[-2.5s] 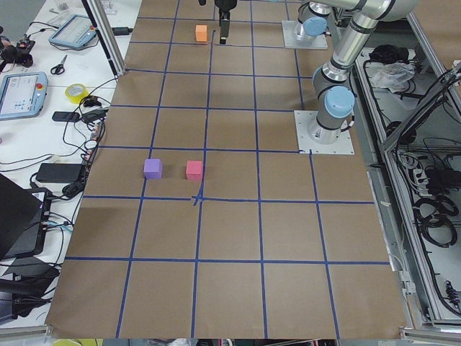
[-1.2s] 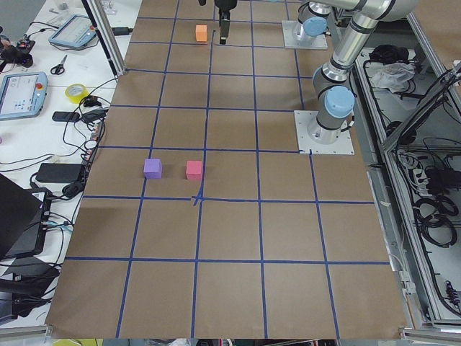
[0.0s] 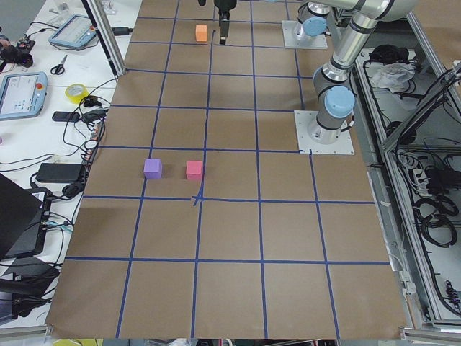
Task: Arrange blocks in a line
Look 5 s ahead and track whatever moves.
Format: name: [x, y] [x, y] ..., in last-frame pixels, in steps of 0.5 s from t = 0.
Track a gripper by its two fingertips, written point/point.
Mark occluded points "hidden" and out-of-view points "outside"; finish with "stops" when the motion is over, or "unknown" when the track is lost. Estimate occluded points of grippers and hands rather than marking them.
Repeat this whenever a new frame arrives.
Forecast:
robot's left gripper: [222, 45]/[221, 29] [221, 49]/[221, 33] [219, 55]/[220, 39] [219, 59]/[219, 45] stops
robot's right gripper: outside outside outside [209, 6]/outside [204, 12]/[202, 3] [201, 16]/[199, 7] [194, 29]/[191, 20] [194, 36]/[192, 27] [198, 39]/[197, 30] [200, 39]/[200, 33] [192, 37]/[194, 32]

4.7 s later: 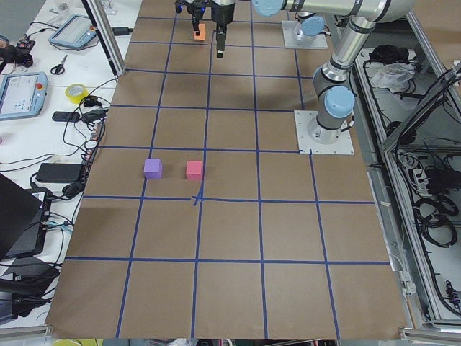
orange block: [200, 32] [194, 37] [190, 46] [190, 59] [189, 72] [189, 75] stops
robot's left gripper: [219, 59]/[220, 45] [219, 59]/[219, 45] [219, 59]/[219, 45] [219, 59]/[219, 45] [219, 59]/[219, 45] [219, 59]/[219, 45] [218, 58]/[218, 45] [213, 58]/[213, 44] [193, 63]/[193, 49] [184, 69]/[181, 55] [184, 73]/[183, 59]
robot's right gripper: [198, 38]/[199, 32] [189, 40]/[191, 35] [188, 57]/[189, 52] [188, 71]/[189, 65] [187, 78]/[188, 71] [186, 80]/[186, 72] [183, 71]/[184, 61] [188, 41]/[189, 31] [197, 18]/[196, 8] [212, 7]/outside [215, 4]/outside

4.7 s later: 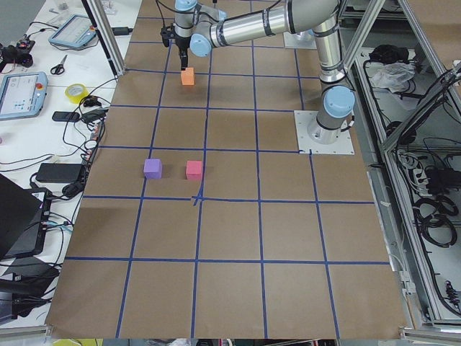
orange block: [188, 76] [188, 76] [188, 76] [188, 76] [188, 76] [186, 80] [180, 90] [174, 101] [170, 117] [168, 148] [169, 162]
robot's left gripper: [183, 70]/[181, 57] [184, 74]/[185, 61] [183, 78]/[185, 65] [184, 80]/[186, 68] [186, 82]/[188, 70] [188, 83]/[190, 73] [187, 80]/[188, 73] [176, 95]/[176, 87] [172, 132]/[171, 124] [170, 163]/[171, 153] [169, 169]/[170, 158]

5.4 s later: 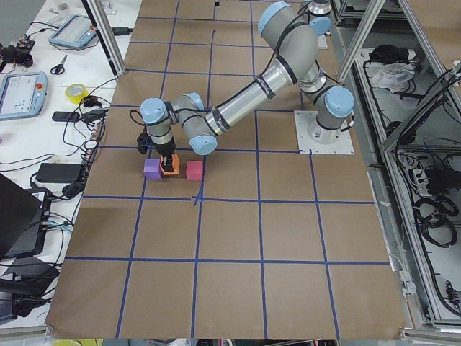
robot's left gripper: [171, 171]/[173, 161] [172, 172]/[173, 162] [172, 173]/[173, 163] [172, 175]/[174, 165] [172, 175]/[174, 164] [172, 175]/[174, 164] [172, 175]/[174, 165] [172, 175]/[174, 165] [171, 177]/[174, 166] [172, 180]/[175, 163] [177, 170]/[180, 152]

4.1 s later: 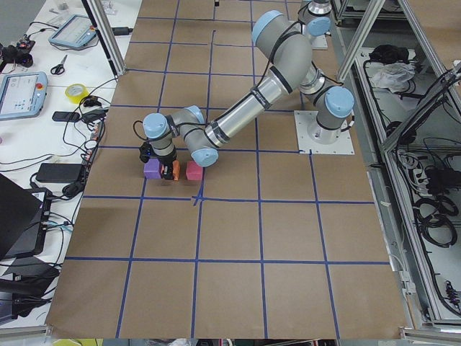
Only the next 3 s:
robot's left gripper: [172, 178]/[174, 167] [172, 179]/[175, 162] [181, 163]/[183, 145] [195, 135]/[197, 116] [210, 98]/[211, 80] [215, 66]/[214, 51] [214, 57]/[212, 43]

